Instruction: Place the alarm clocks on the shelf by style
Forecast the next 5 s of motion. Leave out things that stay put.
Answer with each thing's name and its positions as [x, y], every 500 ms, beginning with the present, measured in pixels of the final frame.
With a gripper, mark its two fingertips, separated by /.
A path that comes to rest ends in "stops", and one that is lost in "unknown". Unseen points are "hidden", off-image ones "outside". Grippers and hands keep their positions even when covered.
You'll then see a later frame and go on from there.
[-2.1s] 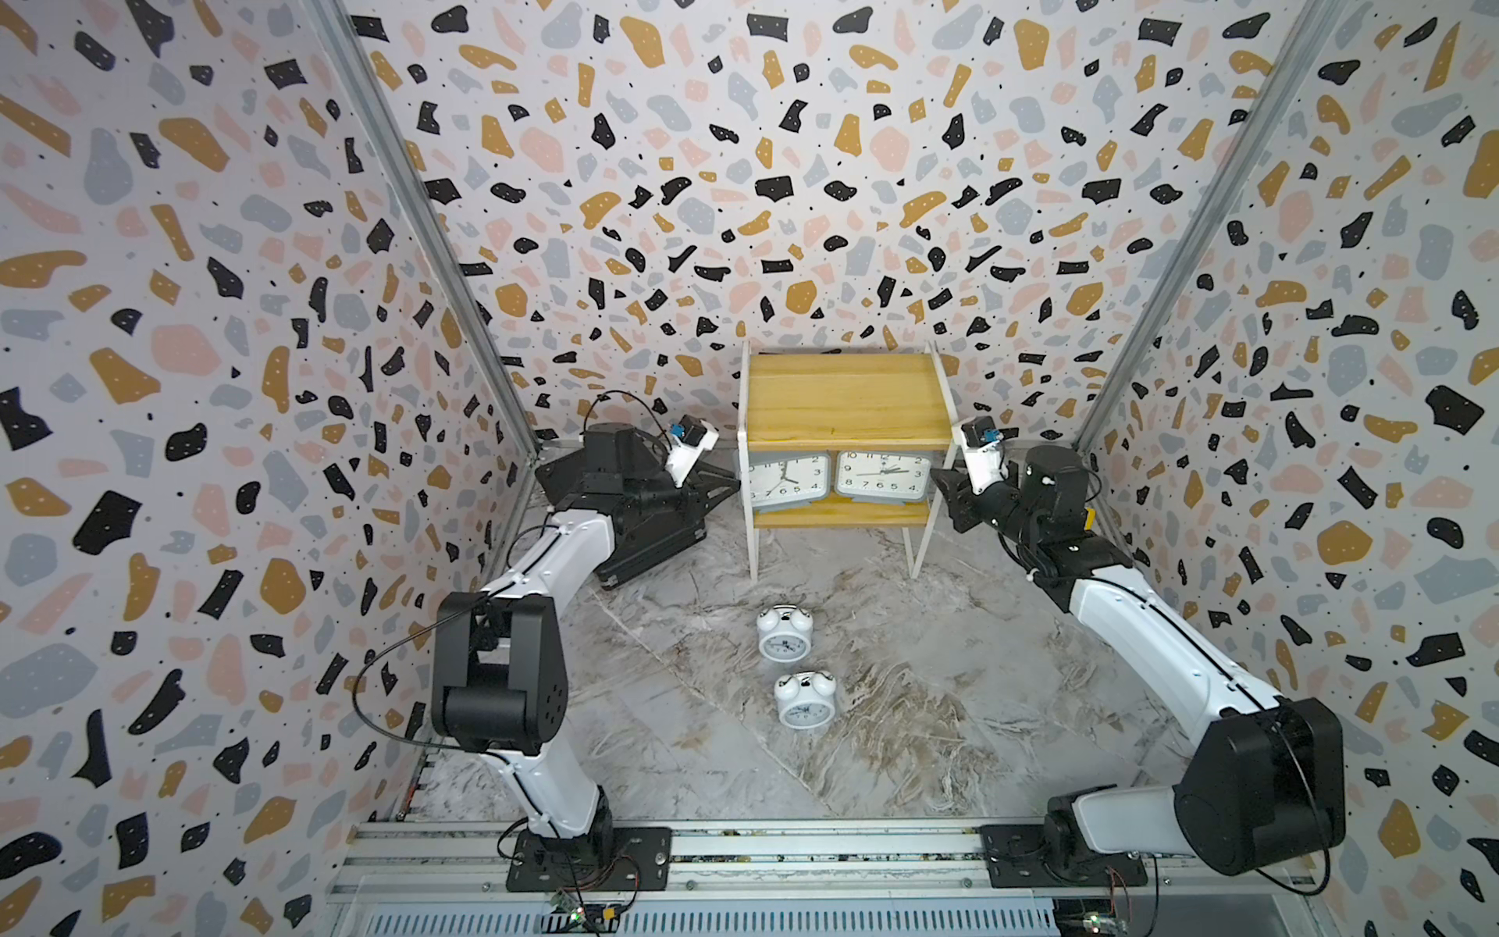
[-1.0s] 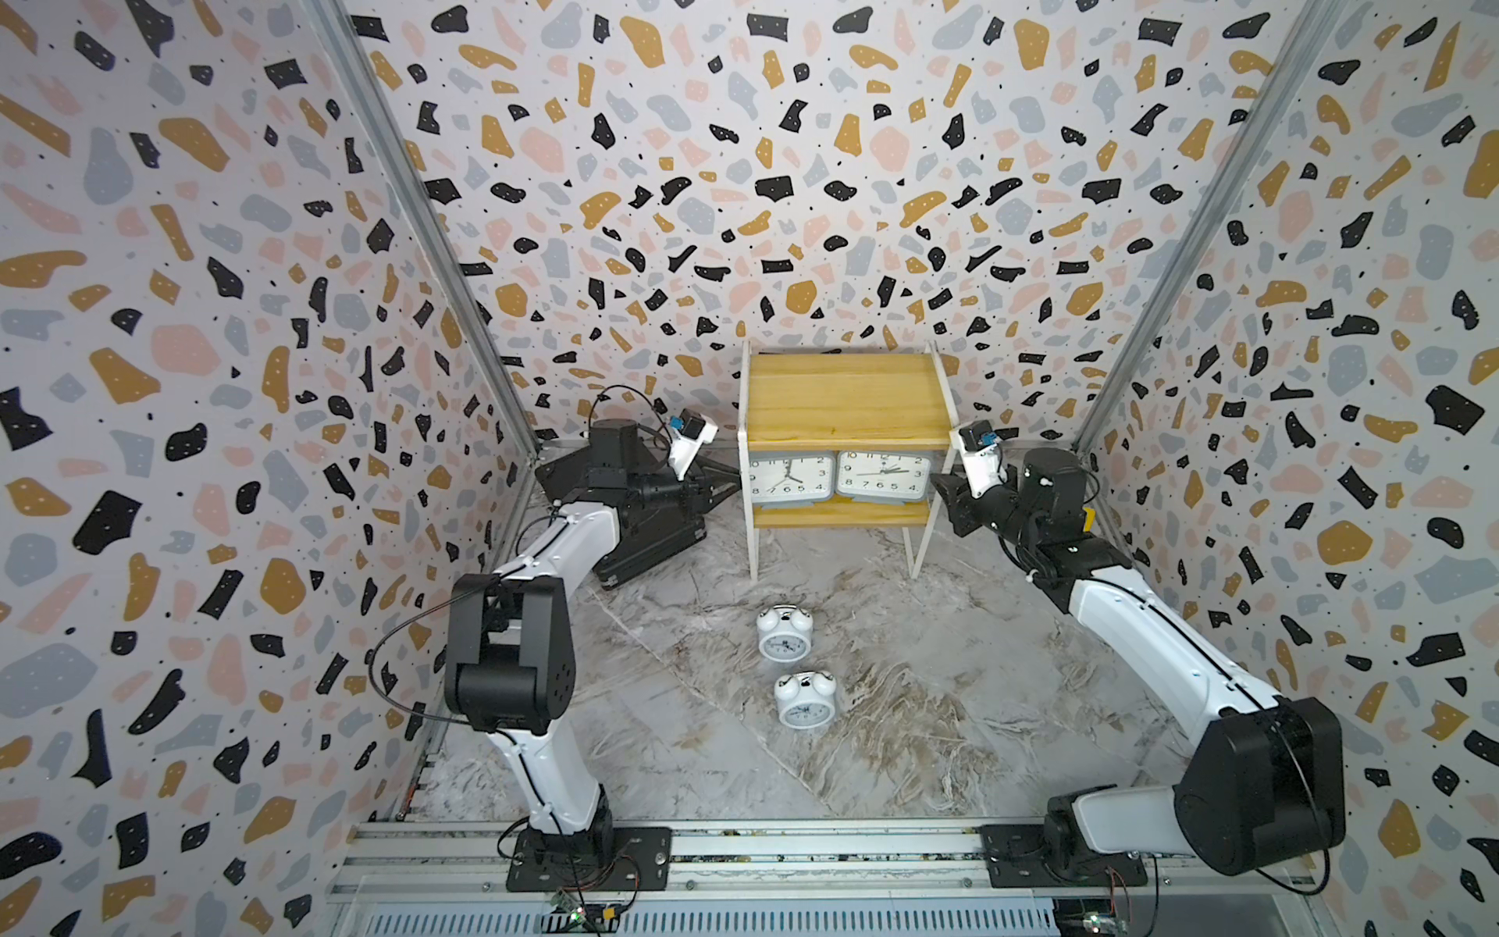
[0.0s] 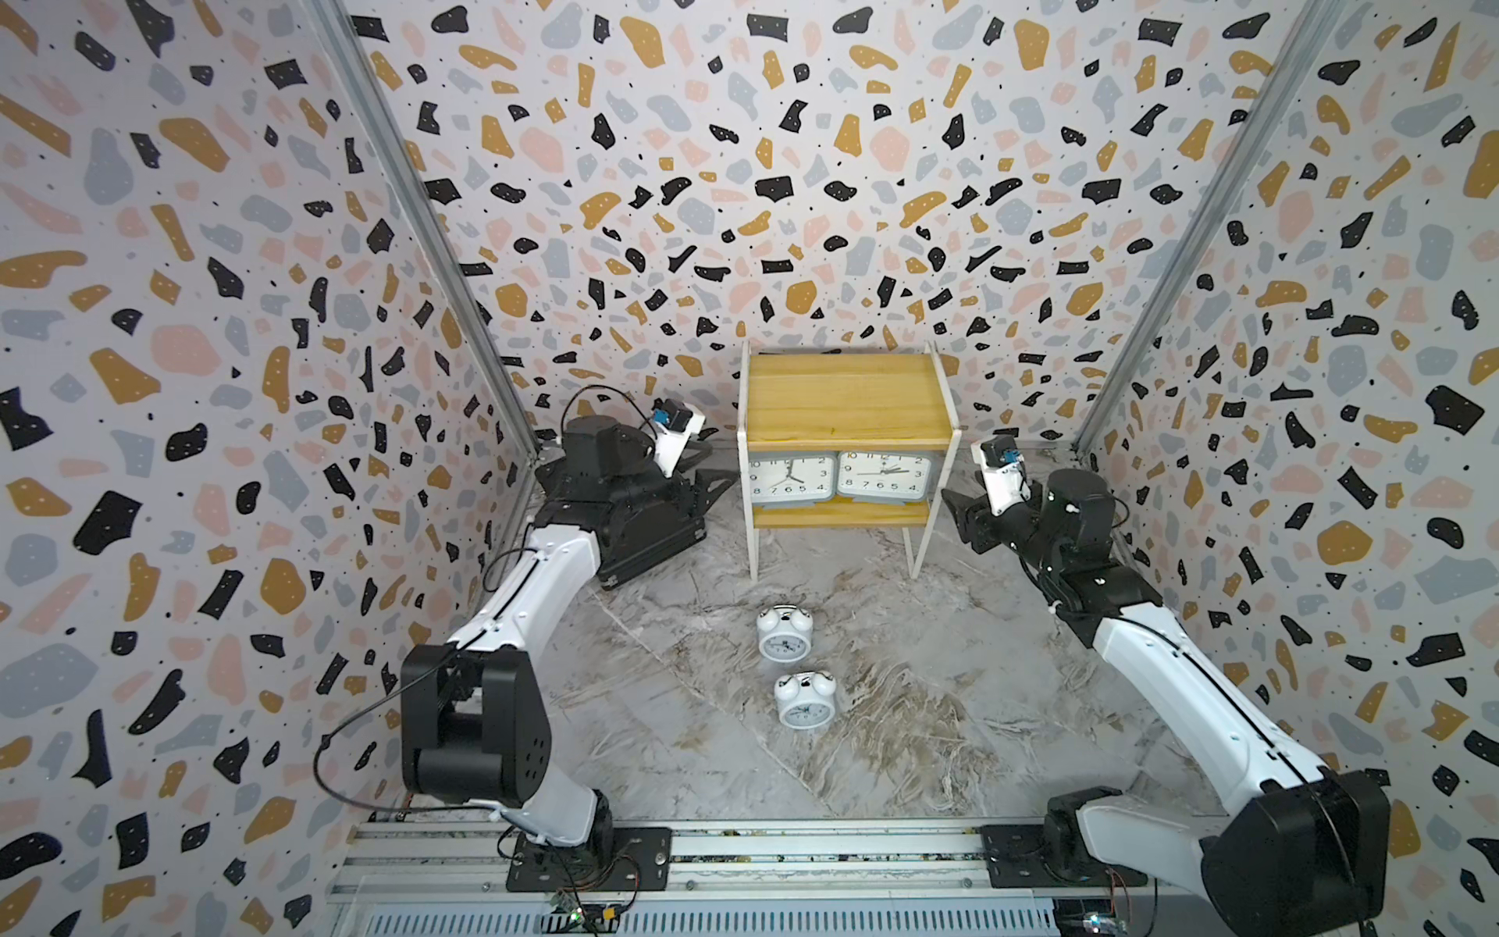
white twin-bell alarm clock: [785, 635] [785, 635] [785, 635] [785, 635] [785, 635] [785, 633] [786, 621] [787, 610] [804, 600] [820, 614] [827, 626]
robot's left gripper: [712, 450]/[736, 475] [669, 484]/[711, 505] [664, 543]/[708, 569] [711, 580]/[742, 612] [750, 597]/[776, 627] [762, 594]/[784, 621] [777, 603]/[782, 611] [775, 602]/[775, 602] [798, 574]/[798, 574] [816, 589]/[816, 589] [830, 594]/[830, 594]
robot's right gripper: [944, 492]/[977, 476] [958, 548]/[995, 532] [954, 600]/[987, 587] [938, 625]/[966, 610] [931, 626]/[957, 611] [928, 626]/[955, 611] [927, 628]/[953, 614] [916, 624]/[938, 608] [867, 588]/[873, 562] [848, 606]/[849, 577] [845, 615]/[845, 585]

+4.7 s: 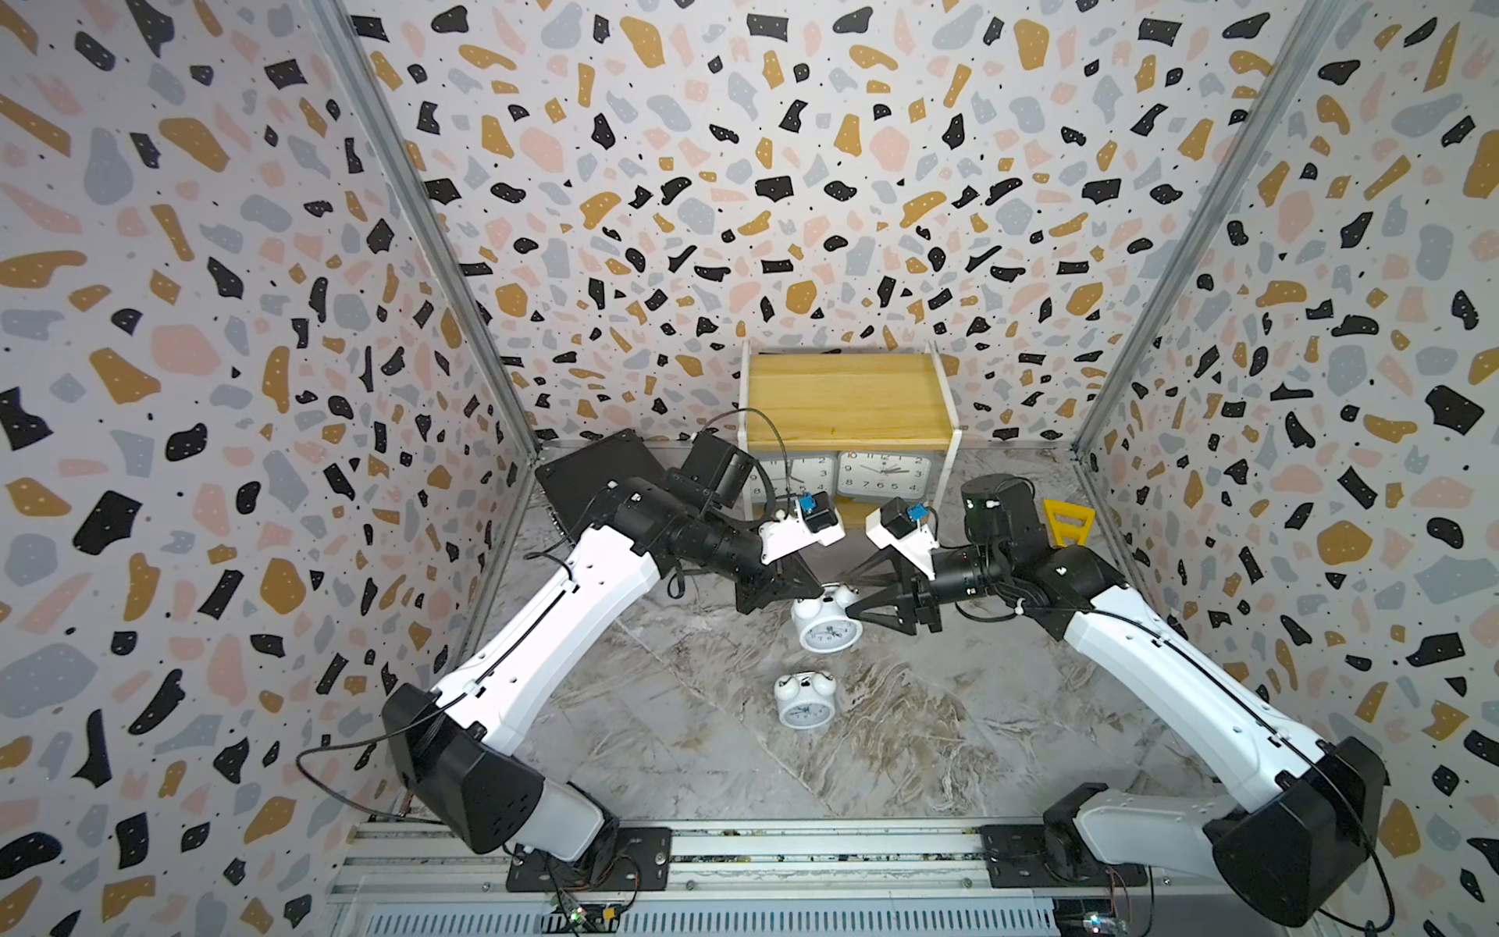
white twin-bell alarm clock: [824, 621] [829, 631] [840, 626] [843, 624] [838, 622] [835, 618] [827, 616] [817, 580] [812, 496] [803, 427] [798, 405]
robot's left gripper: [824, 591]/[824, 591] [832, 597]/[832, 597] [816, 573]/[824, 617] [791, 581]/[804, 646] [808, 582]/[815, 645] [814, 592]/[820, 638] [808, 602]/[813, 629] [796, 571]/[805, 599] [789, 490]/[806, 515] [779, 428]/[797, 448] [771, 399]/[789, 416]
robot's right gripper: [846, 614]/[846, 582] [844, 605]/[844, 595] [851, 595]/[851, 594] [856, 589]/[856, 587] [854, 587]/[854, 585] [852, 583]/[852, 582] [855, 581]/[856, 561] [914, 534]/[942, 510] [954, 491]/[995, 481] [937, 479]/[974, 469] [937, 472]/[953, 467]

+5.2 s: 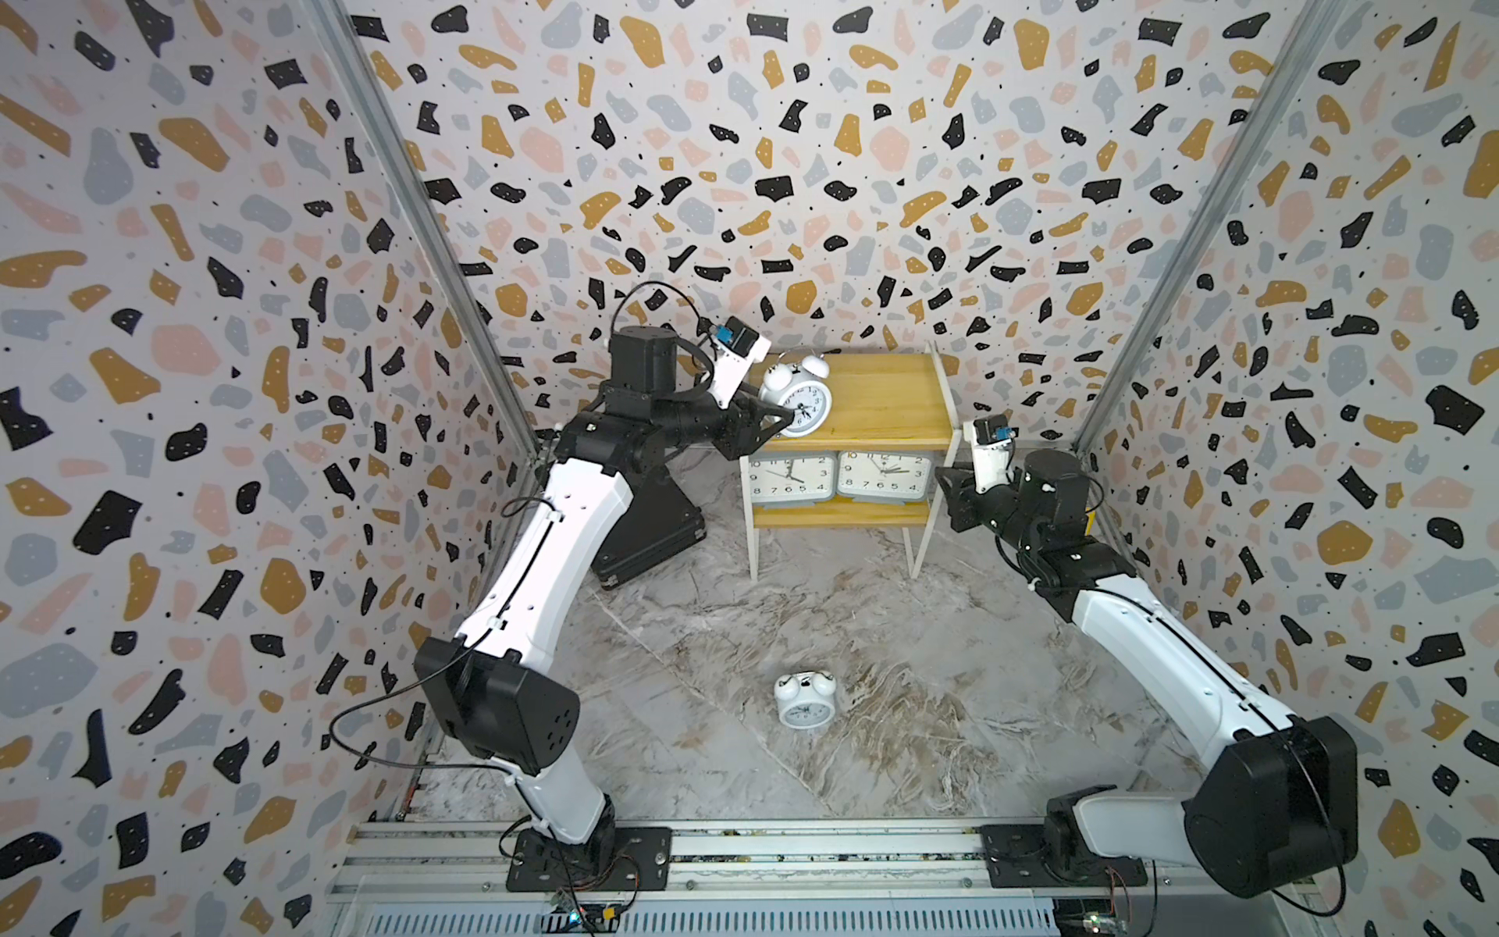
robot's left gripper: [775, 399]/[793, 415] [775, 395]/[791, 411] [777, 395]/[793, 411] [777, 393]/[793, 410] [770, 386]/[800, 417] [752, 373]/[790, 409] [747, 376]/[782, 406] [742, 374]/[778, 404] [739, 373]/[780, 407] [724, 373]/[772, 413] [694, 473]/[746, 512]
robot's right gripper: [937, 470]/[950, 466] [937, 469]/[944, 467] [937, 469]/[943, 467] [937, 469]/[943, 467] [937, 469]/[943, 467] [937, 469]/[943, 467] [937, 469]/[943, 467] [937, 470]/[943, 468] [936, 471]/[947, 467] [937, 492]/[973, 480] [948, 542]/[983, 527]

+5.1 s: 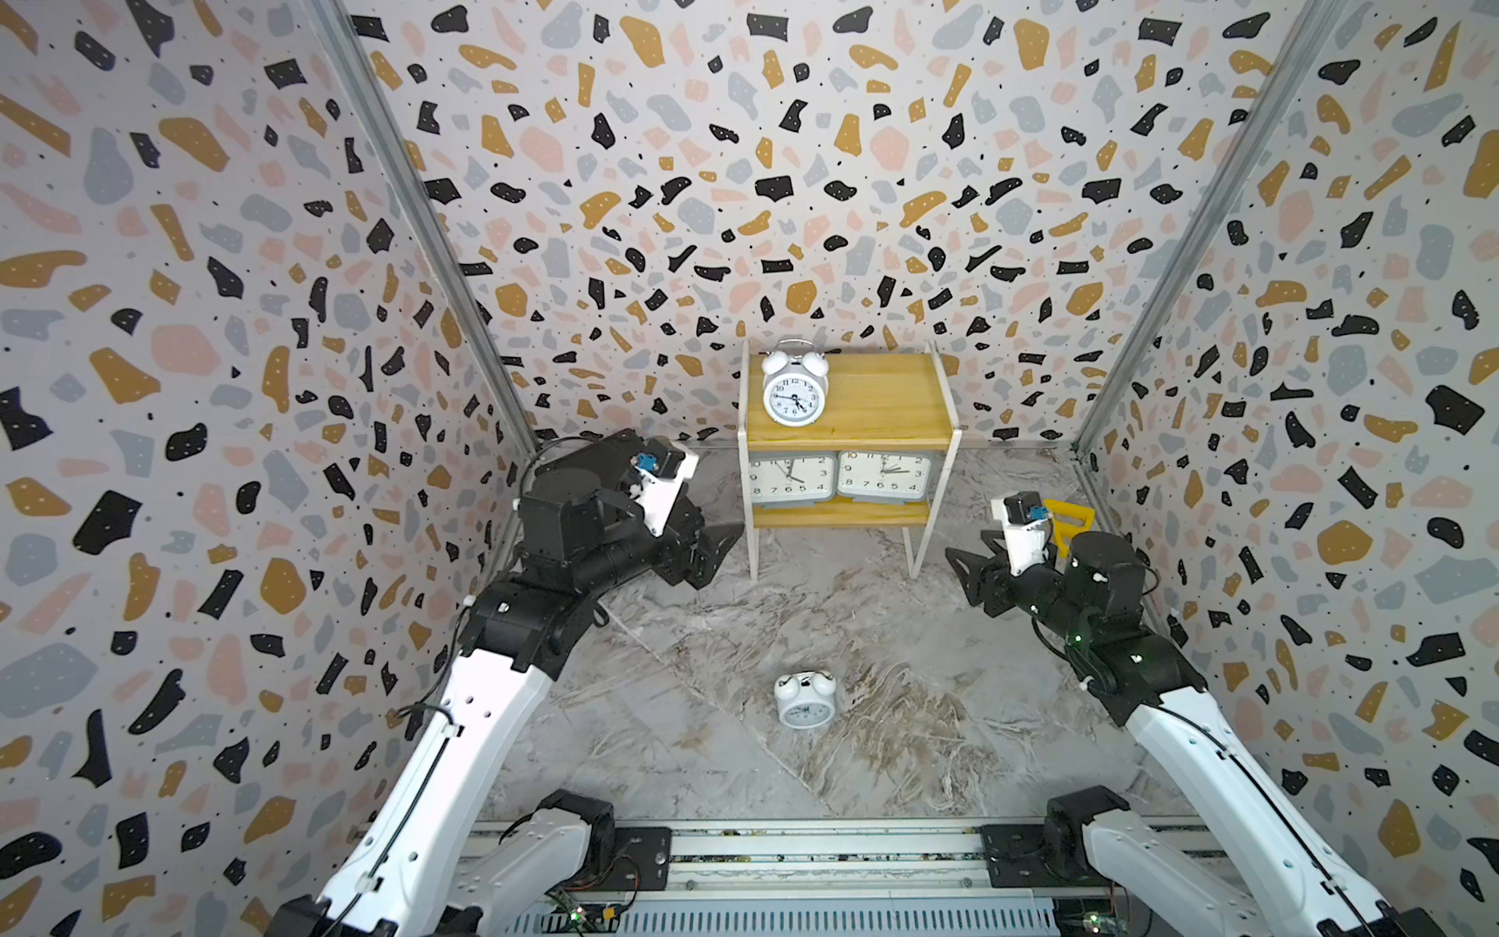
robot's left gripper: [691, 489]/[743, 528] [683, 570]/[734, 607] [685, 599]/[733, 632] [686, 599]/[734, 632] [687, 600]/[735, 632] [688, 601]/[736, 633] [703, 606]/[744, 639] [774, 623]/[791, 662] [805, 653]/[813, 692] [829, 664]/[831, 675] [828, 655]/[832, 674]
robot's right gripper: [946, 551]/[981, 535] [924, 603]/[950, 583] [882, 647]/[897, 620] [841, 693]/[848, 664] [819, 691]/[826, 664] [817, 685]/[820, 674] [831, 672]/[831, 671] [841, 679]/[841, 677] stops

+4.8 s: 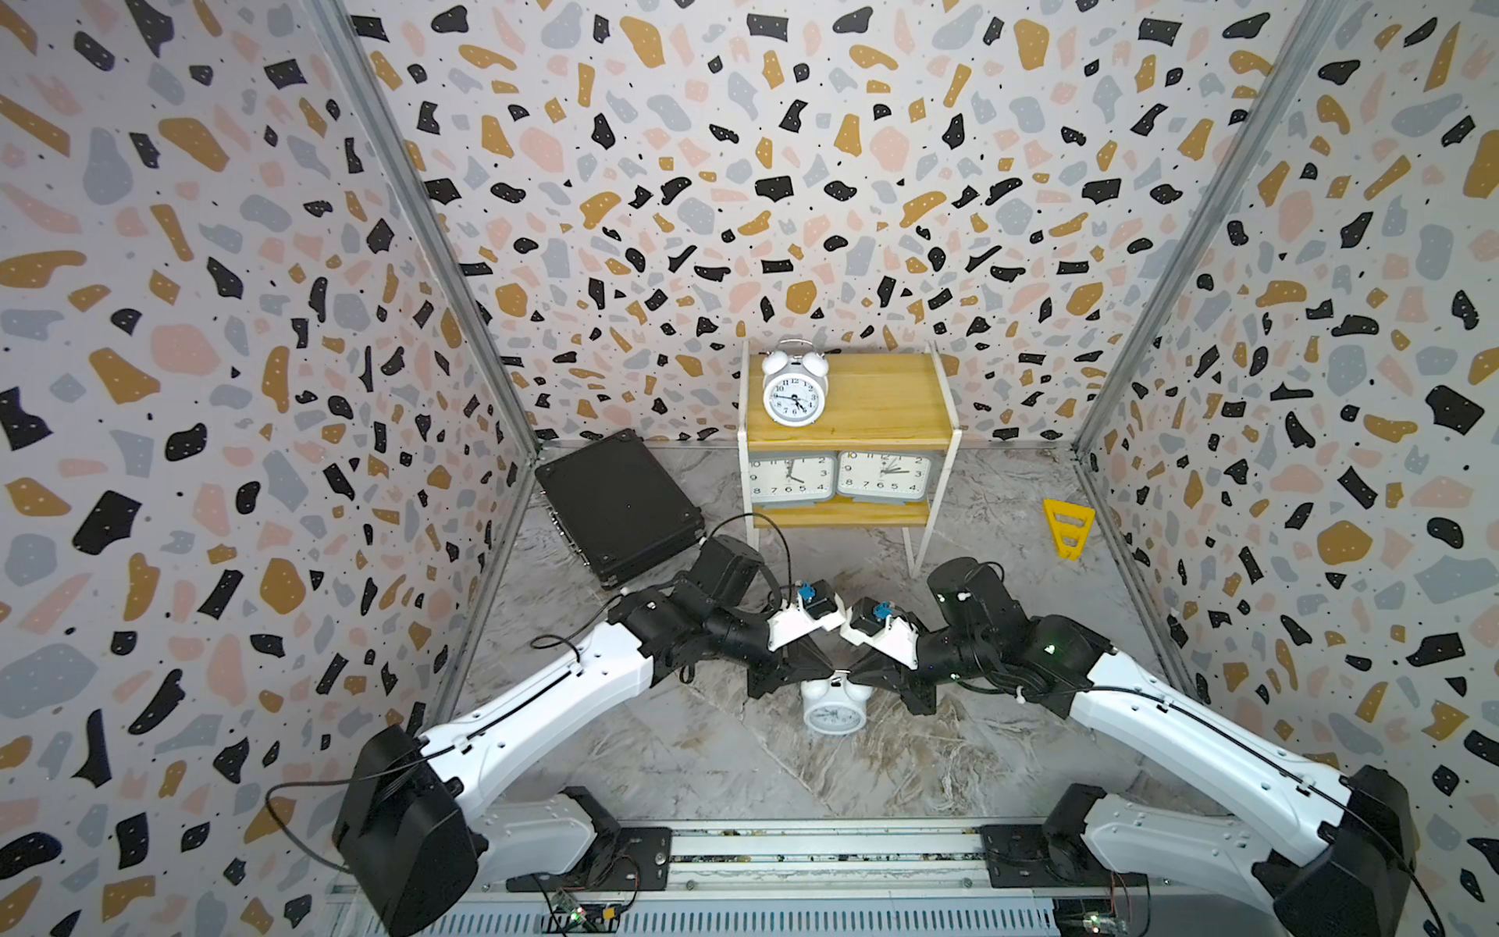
white twin-bell alarm clock: [834, 705] [836, 705] [828, 687] [826, 660] [835, 670] [839, 672] [854, 629] [879, 510] [905, 423] [901, 390] [896, 385]
robot's left gripper: [831, 667]/[832, 671] [829, 663]/[830, 668] [824, 659]/[824, 659] [820, 635]/[820, 635] [828, 648]/[828, 648] [828, 647]/[828, 648] [792, 570]/[816, 615] [728, 494]/[766, 518] [728, 476]/[761, 494] [731, 463]/[758, 477] [740, 462]/[760, 474]
robot's right gripper: [849, 679]/[849, 677] [849, 676]/[849, 674] [849, 676]/[855, 646] [860, 665]/[877, 619] [854, 681]/[863, 632] [855, 684]/[857, 658] [866, 646]/[875, 619] [890, 524]/[904, 501] [913, 436]/[928, 420] [914, 393]/[928, 379] [904, 394]/[917, 382]

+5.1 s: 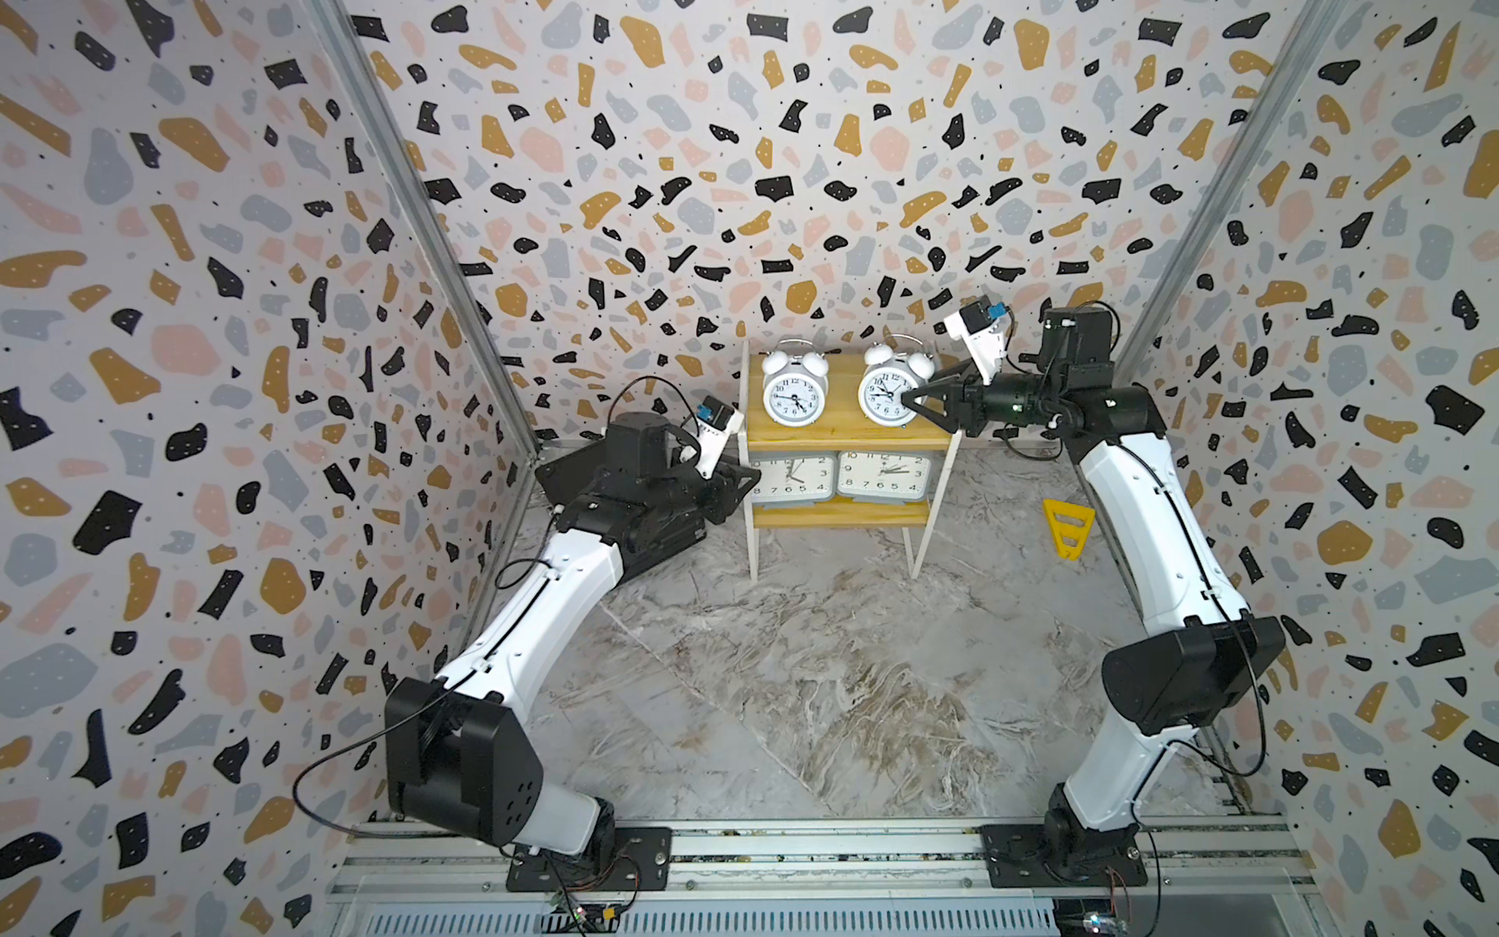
robot's left gripper: [742, 463]/[759, 474] [746, 467]/[758, 474] [748, 469]/[755, 474] [749, 469]/[755, 473] [749, 469]/[754, 473] [749, 469]/[754, 473] [749, 469]/[754, 473] [749, 469]/[755, 473] [742, 467]/[763, 481] [713, 471]/[758, 496] [655, 512]/[712, 519]
robot's right gripper: [904, 396]/[916, 384] [903, 399]/[914, 387] [901, 403]/[913, 390] [898, 407]/[911, 390] [899, 419]/[919, 394] [907, 414]/[930, 389] [908, 413]/[934, 388] [910, 412]/[935, 386] [913, 420]/[941, 393] [939, 457]/[975, 432] [972, 522]/[1019, 510]

